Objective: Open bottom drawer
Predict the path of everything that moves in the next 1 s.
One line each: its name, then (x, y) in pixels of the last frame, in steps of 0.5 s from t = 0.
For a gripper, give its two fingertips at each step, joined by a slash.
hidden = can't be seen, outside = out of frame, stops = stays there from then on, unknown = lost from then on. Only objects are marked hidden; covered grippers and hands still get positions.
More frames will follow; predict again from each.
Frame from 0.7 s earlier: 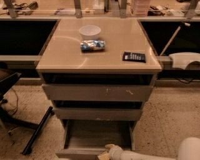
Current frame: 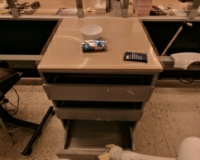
robot gripper: (106, 146)/(98, 156) (107, 145)/(98, 156) (110, 142)/(98, 155)

